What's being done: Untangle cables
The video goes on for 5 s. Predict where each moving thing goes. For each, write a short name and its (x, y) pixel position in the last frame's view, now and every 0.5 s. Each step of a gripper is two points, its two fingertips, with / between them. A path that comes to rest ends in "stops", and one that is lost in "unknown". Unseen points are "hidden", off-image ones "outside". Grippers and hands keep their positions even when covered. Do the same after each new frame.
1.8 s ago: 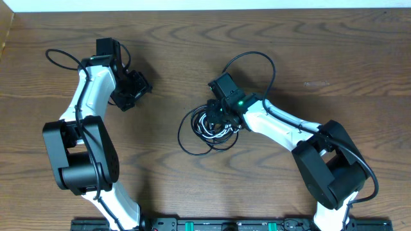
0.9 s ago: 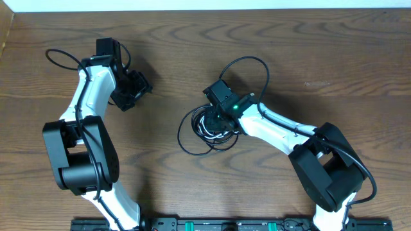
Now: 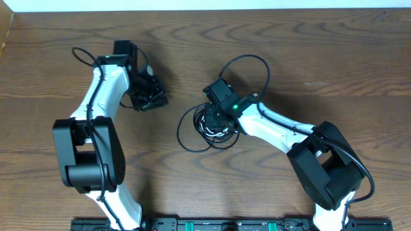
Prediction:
black cable: (206, 127) (209, 122) (210, 121) (210, 117) (208, 116) (207, 116) (206, 112) (203, 102) (197, 97) (199, 97) (204, 98)
white cable: (214, 127) (220, 123) (220, 122) (220, 117) (217, 114) (214, 113) (212, 110) (209, 101) (204, 97) (209, 94) (217, 91)
robot's left gripper: (165, 102)/(167, 100) (179, 112)/(190, 108) (192, 117)/(203, 113) (200, 107)/(201, 106) (194, 108)/(195, 108) (194, 108)/(195, 108) (194, 108)/(195, 108) (193, 108)/(193, 108) (191, 108)/(192, 107) (191, 107)/(192, 107) (186, 106)/(186, 105)
robot's right gripper: (213, 118)/(213, 118) (216, 115)/(216, 115) (214, 115)/(215, 116) (213, 110)/(219, 111) (216, 104)/(221, 106) (210, 104)/(216, 105) (211, 104)/(211, 104) (202, 79)/(202, 79) (196, 79)/(196, 79) (227, 53)/(227, 53) (282, 60)/(282, 60)

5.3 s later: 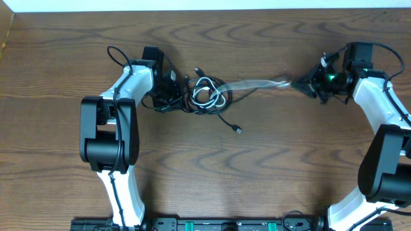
black cable: (207, 98) (212, 97) (212, 97) (212, 97) (207, 91) (209, 88) (216, 91) (221, 95) (220, 102) (219, 109) (218, 114)
white cable: (222, 90) (212, 89) (212, 89) (212, 89) (202, 85) (193, 83) (190, 85) (186, 87) (181, 90) (175, 93) (170, 95)
robot's left gripper: (183, 105)/(184, 105) (182, 105)/(183, 104) (182, 105)/(183, 104) (182, 105)/(183, 104) (182, 105)/(182, 104) (181, 105)/(182, 104) (181, 104)/(182, 104) (153, 105)/(154, 104) (148, 105)/(149, 104) (142, 108)/(143, 107) (138, 110)/(138, 109)
robot's right gripper: (293, 83)/(294, 84) (284, 81)/(294, 90) (240, 78)/(253, 75) (242, 90)/(249, 87) (212, 62)/(212, 62) (222, 32)/(222, 32) (274, 55)/(274, 55) (326, 80)/(326, 80) (377, 104)/(377, 104) (387, 118)/(387, 118) (364, 133)/(372, 137)

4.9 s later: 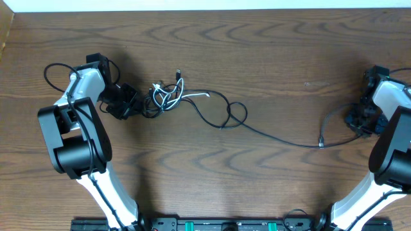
black cable: (218, 114) (215, 112) (210, 111) (207, 111) (205, 110) (210, 108) stops
robot's left gripper: (138, 110)/(139, 109) (137, 110)/(137, 109) (136, 110)/(137, 109) (136, 110)/(136, 109) (136, 110)/(136, 109) (136, 110)/(136, 109) (136, 110)/(136, 109) (132, 112)/(138, 106) (152, 103)/(165, 96) (162, 105)/(173, 99) (163, 104)/(164, 104)
robot's right gripper: (362, 134)/(366, 136) (346, 121)/(377, 131) (294, 95)/(323, 101) (290, 109)/(318, 115) (248, 93)/(258, 93) (301, 107)/(334, 109) (261, 97)/(283, 94) (227, 123)/(237, 116) (217, 128)/(228, 119) (227, 133)/(244, 121) (229, 134)/(234, 129)

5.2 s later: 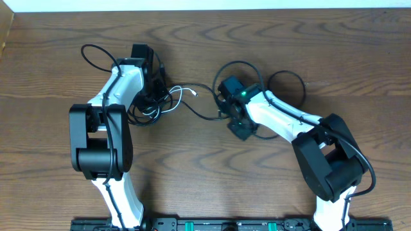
black cable: (208, 108) (216, 107) (223, 107) (228, 108) (228, 108) (228, 108) (228, 108) (228, 108) (228, 109) (226, 112) (225, 113)
robot's left gripper: (159, 104)/(160, 103) (156, 103)/(157, 102) (156, 103)/(157, 102) (155, 103)/(157, 102) (155, 103)/(157, 102) (155, 103)/(157, 102) (155, 103)/(157, 102) (155, 103)/(157, 102) (155, 103)/(157, 102) (149, 105)/(156, 100) (147, 105)/(155, 100)
robot's right gripper: (247, 130)/(247, 130) (307, 122)/(307, 122) (323, 117)/(328, 116) (254, 88)/(270, 82) (197, 102)/(206, 89) (193, 108)/(196, 102) (195, 109)/(198, 103) (189, 113)/(192, 108) (201, 119)/(201, 119) (222, 123)/(222, 123) (257, 124)/(257, 124)

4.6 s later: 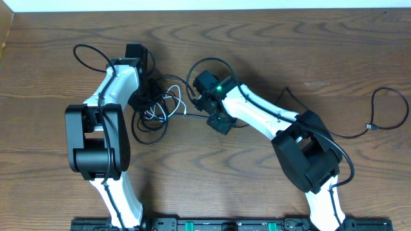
robot's right gripper: (226, 124)/(226, 124) (264, 122)/(264, 122) (250, 100)/(257, 95) (197, 115)/(203, 101) (189, 118)/(193, 105) (188, 118)/(189, 112) (193, 121)/(193, 121) (223, 130)/(223, 130) (243, 122)/(245, 120) (206, 116)/(214, 109) (182, 110)/(192, 111)

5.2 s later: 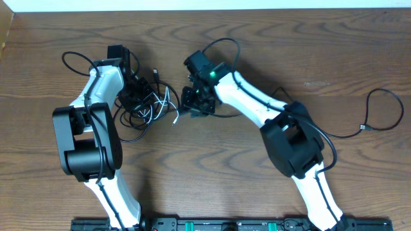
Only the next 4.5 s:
white cable: (158, 108) (158, 108) (157, 108) (159, 108) (164, 107) (167, 108) (171, 108) (174, 108) stops
robot's left gripper: (150, 102)/(151, 102) (150, 102)/(151, 101) (150, 102)/(151, 101) (151, 102)/(151, 101) (153, 102)/(154, 101) (149, 105)/(158, 97) (158, 103)/(166, 97) (167, 104)/(168, 103) (164, 97)/(165, 96) (164, 94)/(164, 93)
robot's right gripper: (181, 112)/(190, 114) (180, 103)/(189, 113) (180, 109)/(184, 114) (192, 114)/(192, 114) (207, 114)/(207, 114) (212, 113)/(212, 113) (213, 114)/(213, 114) (212, 114)/(212, 114) (221, 107)/(221, 107) (212, 100)/(219, 104)

